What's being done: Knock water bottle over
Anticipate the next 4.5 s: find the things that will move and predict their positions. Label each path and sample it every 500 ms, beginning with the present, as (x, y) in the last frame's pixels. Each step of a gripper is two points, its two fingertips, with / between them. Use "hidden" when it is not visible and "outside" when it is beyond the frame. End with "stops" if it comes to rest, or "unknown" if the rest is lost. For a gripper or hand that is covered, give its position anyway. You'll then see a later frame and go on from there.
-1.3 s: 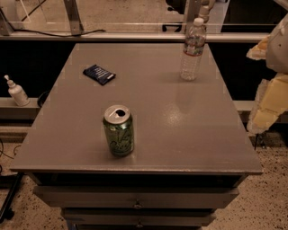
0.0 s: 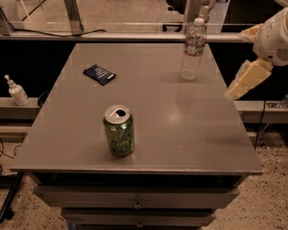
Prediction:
clear plastic water bottle: (193, 51) (193, 51) (193, 51) (192, 52) (189, 53) (186, 54) (186, 63) (189, 75) (189, 80) (185, 75)
robot gripper with yellow fingers: (228, 96)/(240, 35) (216, 78)/(234, 27) (206, 66)/(227, 25) (198, 59)/(218, 26) (191, 56)/(207, 27) (184, 54)/(196, 28) (180, 57)/(188, 33) (178, 62)/(181, 40) (179, 66)/(180, 43) (187, 64)/(190, 41)

